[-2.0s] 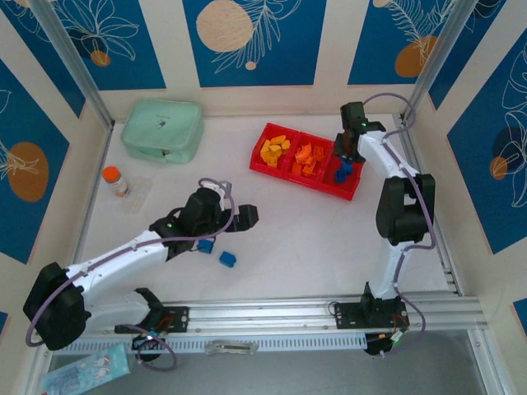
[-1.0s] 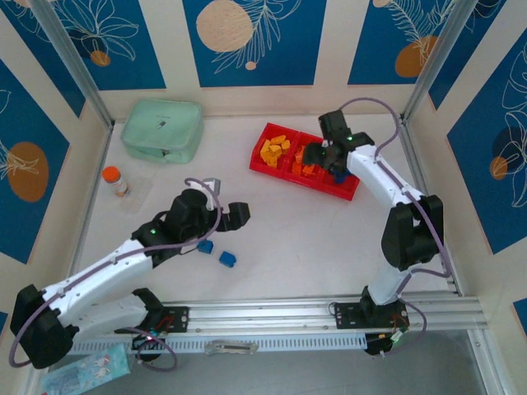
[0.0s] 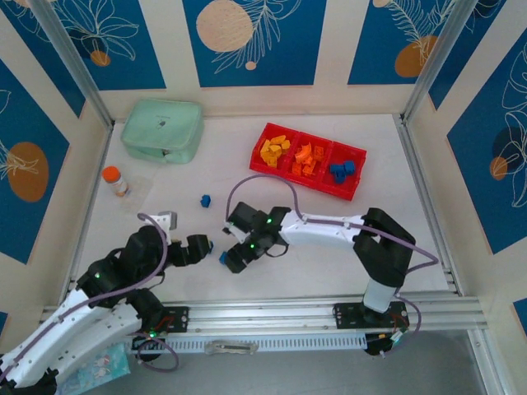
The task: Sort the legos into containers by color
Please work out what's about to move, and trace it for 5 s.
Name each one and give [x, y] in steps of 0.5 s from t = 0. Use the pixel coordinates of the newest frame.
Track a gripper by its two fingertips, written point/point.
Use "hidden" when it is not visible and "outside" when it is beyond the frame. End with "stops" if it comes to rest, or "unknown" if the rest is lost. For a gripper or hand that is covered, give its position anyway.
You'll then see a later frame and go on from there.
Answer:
blue lego brick: [227, 259] hidden hidden hidden hidden hidden [338, 165] stops
robot's left gripper: [180, 241]/[206, 239] [175, 243]/[202, 240] [174, 243]/[201, 240] [176, 243]/[202, 239] [193, 234]/[220, 232] [213, 221]/[239, 220] [222, 216]/[247, 214] [217, 212]/[242, 210] [198, 217]/[223, 215] [178, 229]/[205, 226] [176, 230]/[203, 226]
robot's right gripper: [235, 265]/[251, 250] [223, 268]/[238, 253] [228, 264]/[238, 254] [232, 255]/[238, 250] [270, 205]/[278, 203] [335, 168]/[343, 170] [338, 155]/[347, 158] [326, 148]/[344, 153] [270, 172]/[292, 169] [218, 205]/[237, 196] [204, 207]/[219, 195]

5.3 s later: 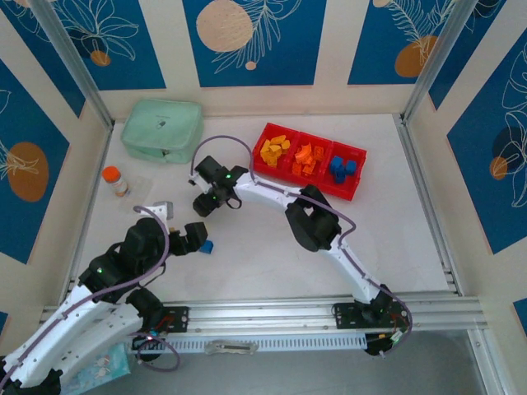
robot's left gripper: [175, 229]/[202, 225] [175, 229]/[203, 225] [177, 228]/[205, 223] [199, 223]/[225, 220] [228, 218]/[251, 218] [241, 212]/[264, 212] [238, 209]/[262, 210] [209, 216]/[235, 216] [169, 238]/[198, 234] [160, 242]/[190, 237] [161, 242]/[190, 237]
robot's right gripper: [203, 209]/[215, 197] [206, 203]/[214, 194] [207, 201]/[213, 195] [249, 173]/[258, 169] [328, 173]/[337, 174] [336, 169]/[352, 173] [319, 160]/[340, 164] [255, 204]/[278, 197] [220, 251]/[237, 235] [200, 252]/[214, 235] [204, 248]/[210, 240]

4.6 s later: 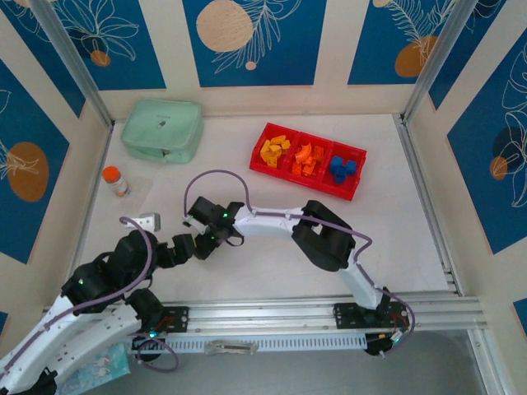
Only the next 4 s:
robot's left gripper: [160, 242]/[190, 237] [161, 241]/[190, 236] [175, 231]/[204, 230] [203, 217]/[231, 216] [217, 212]/[243, 211] [208, 203]/[235, 201] [138, 193]/[168, 186] [159, 192]/[187, 194] [155, 189]/[183, 190]
robot's right gripper: [200, 251]/[212, 235] [205, 248]/[210, 240] [227, 220]/[235, 215] [313, 167]/[322, 168] [344, 155]/[352, 158] [344, 153]/[368, 161] [347, 188]/[376, 192] [338, 190]/[364, 190] [333, 186]/[359, 185]

